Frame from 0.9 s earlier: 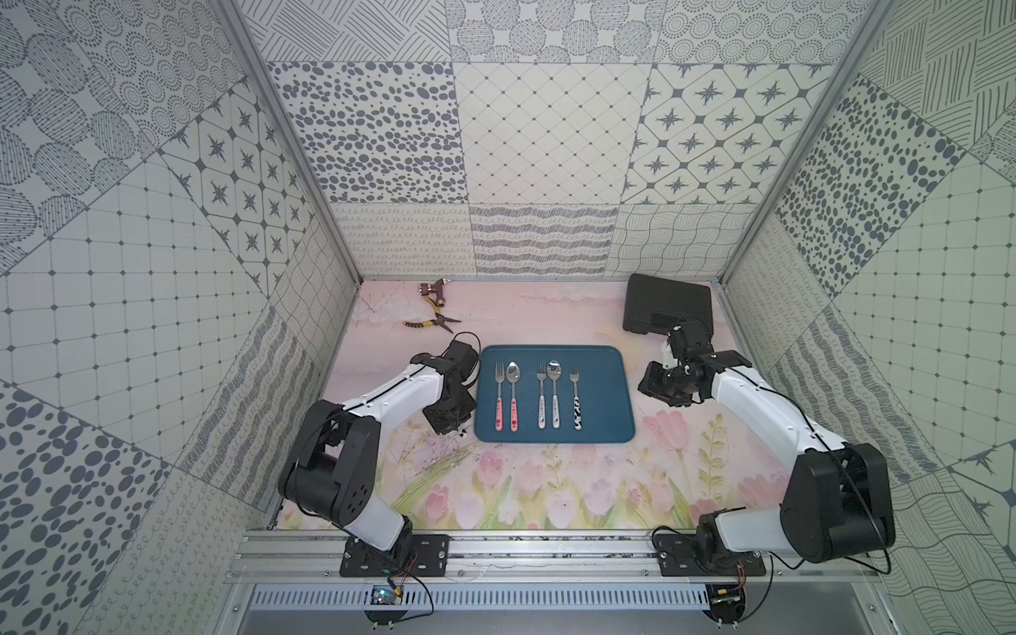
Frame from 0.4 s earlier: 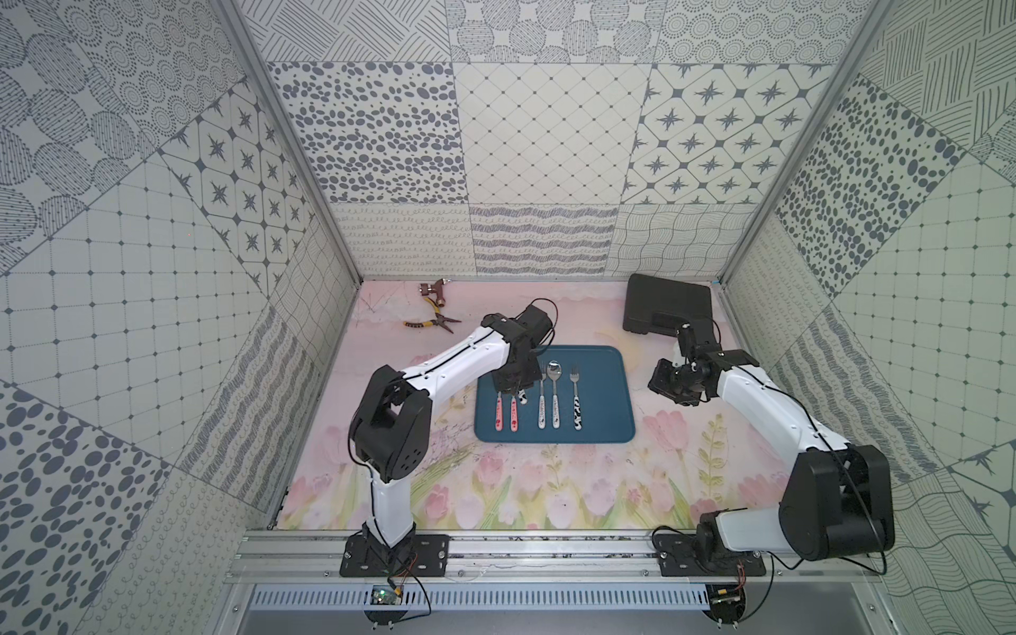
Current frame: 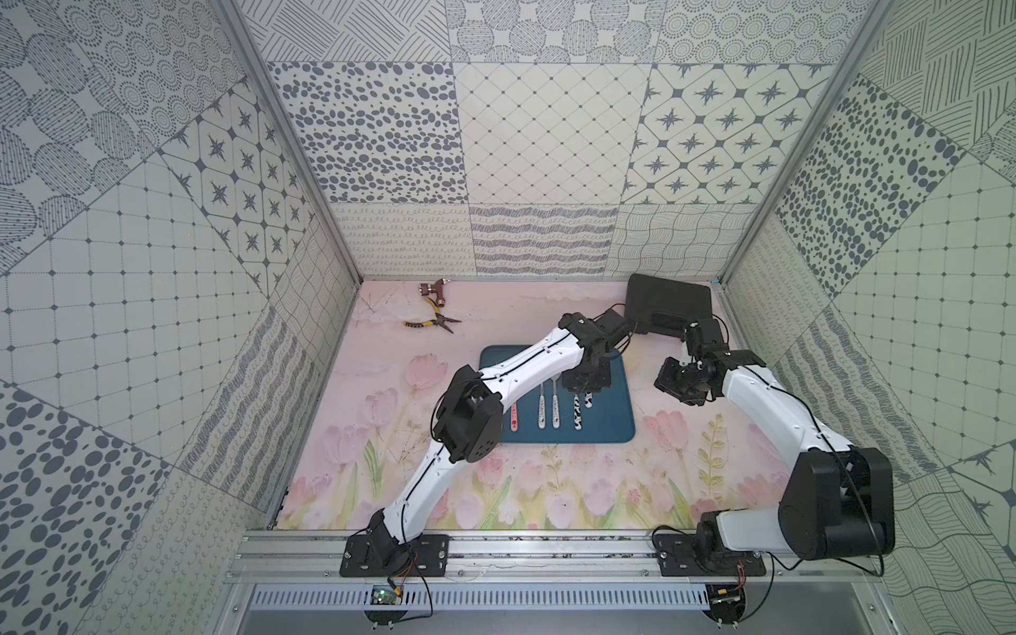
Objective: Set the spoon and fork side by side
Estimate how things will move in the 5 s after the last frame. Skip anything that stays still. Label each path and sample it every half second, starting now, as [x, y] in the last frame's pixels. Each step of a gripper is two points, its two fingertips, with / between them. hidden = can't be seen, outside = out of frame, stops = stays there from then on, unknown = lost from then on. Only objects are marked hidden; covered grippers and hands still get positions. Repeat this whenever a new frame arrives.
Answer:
robot's left gripper: [587, 390]/[593, 390] [594, 413]/[600, 413] [595, 412]/[602, 412] [590, 416]/[596, 416] [589, 414]/[595, 413] [588, 414]/[597, 414] [587, 411]/[602, 411] [550, 360]/[594, 358] [383, 376]/[424, 356] [383, 414]/[418, 396] [398, 387]/[433, 375]
robot's right gripper: [655, 383]/[670, 391] [653, 384]/[667, 392] [650, 387]/[664, 395] [650, 385]/[664, 394] [649, 386]/[663, 394] [649, 386]/[663, 394] [649, 385]/[663, 394] [644, 369]/[678, 387] [662, 326]/[701, 335] [660, 340]/[698, 341] [658, 361]/[691, 367]

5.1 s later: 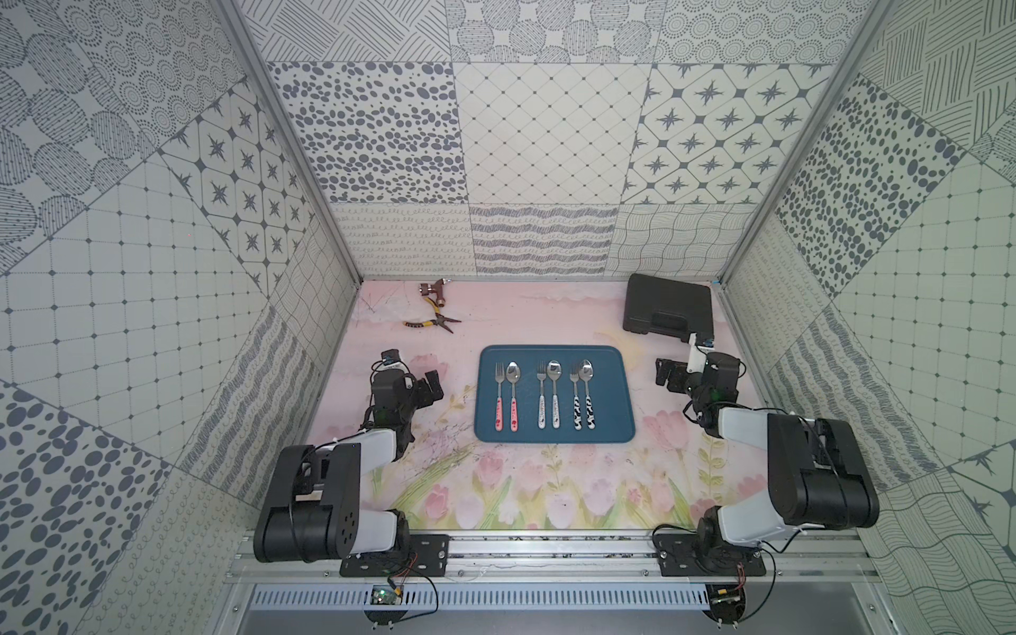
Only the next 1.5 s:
robot's left gripper: [401, 383]/[436, 373] [420, 377]/[454, 374] stops

